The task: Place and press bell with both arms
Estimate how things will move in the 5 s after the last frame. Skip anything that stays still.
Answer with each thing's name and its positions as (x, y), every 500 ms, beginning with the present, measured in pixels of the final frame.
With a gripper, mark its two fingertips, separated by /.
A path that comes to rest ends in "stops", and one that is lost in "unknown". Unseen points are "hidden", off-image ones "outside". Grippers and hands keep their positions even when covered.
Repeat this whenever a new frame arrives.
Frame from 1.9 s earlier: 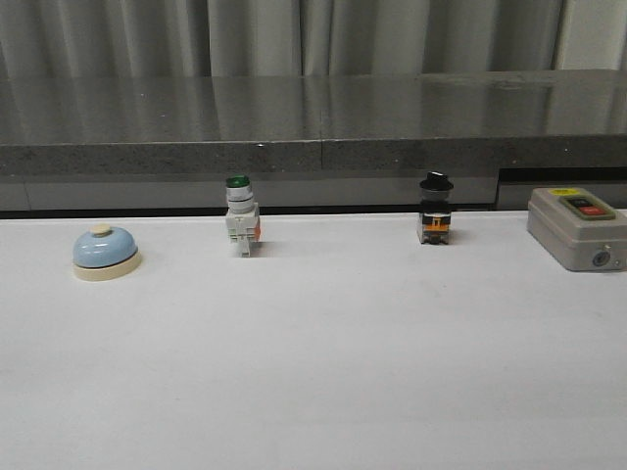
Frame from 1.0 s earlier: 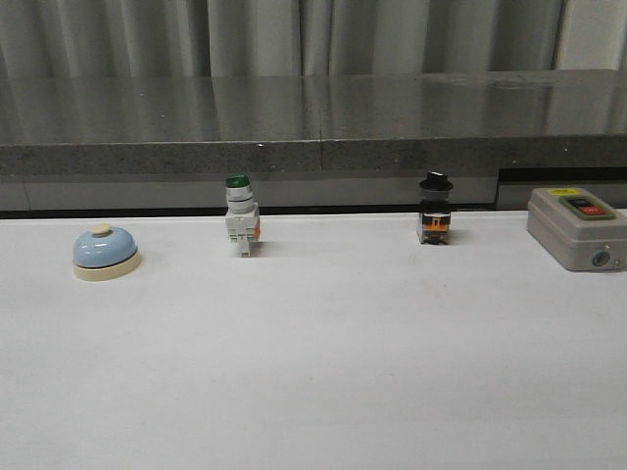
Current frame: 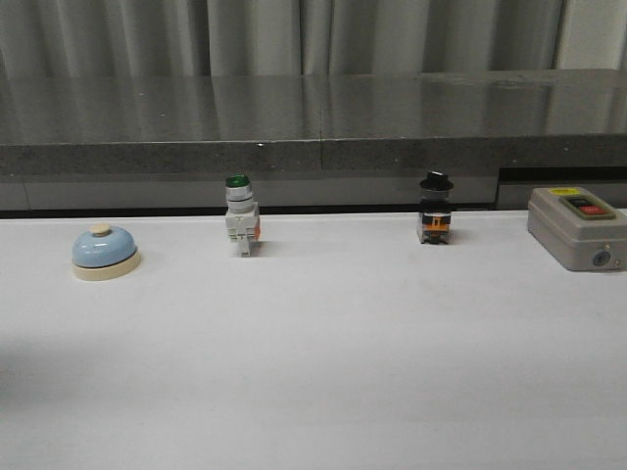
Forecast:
blue bell with cream base: (106, 253) (106, 253) (106, 253) (106, 253) (107, 254) (136, 161) (260, 212) (301, 295) (306, 312) stops
robot's left gripper: outside outside/(49, 144) (61, 191)/(126, 192) (75, 248)/(137, 250) (100, 253)/(140, 255) (106, 152)/(150, 154) (260, 194)/(304, 204) (289, 286)/(332, 301) (292, 302)/(349, 325) (285, 220)/(349, 236) (26, 80)/(100, 77)

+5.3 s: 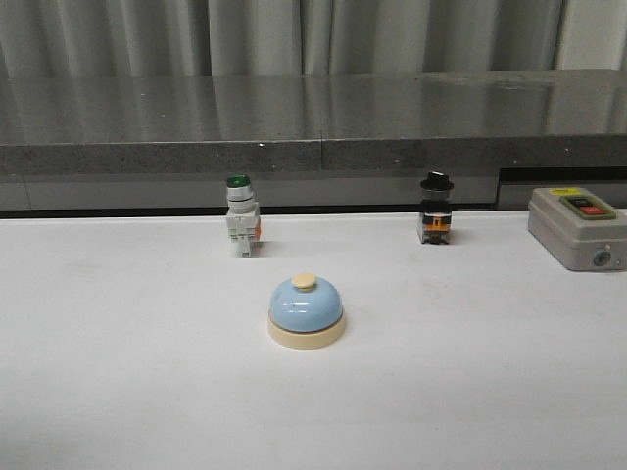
robot's right gripper: outside outside outside outside outside outside outside outside outside outside (430, 186)/(430, 186)

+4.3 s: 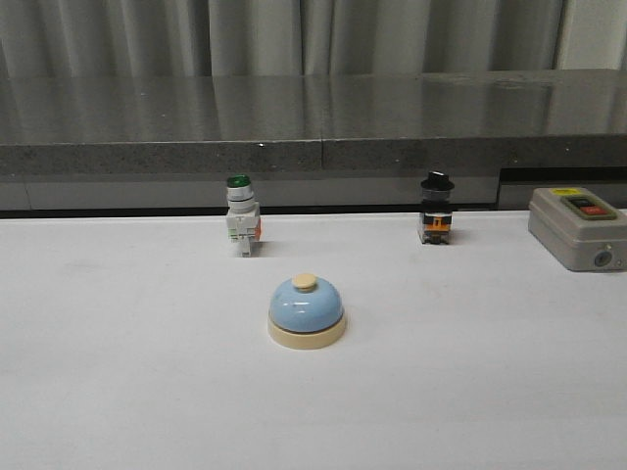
robot's right gripper: outside (523, 149)/(523, 149) (346, 215)/(346, 215) (310, 258)/(310, 258) (306, 284)/(306, 284) (334, 158)/(334, 158) (613, 72)/(613, 72) outside stops

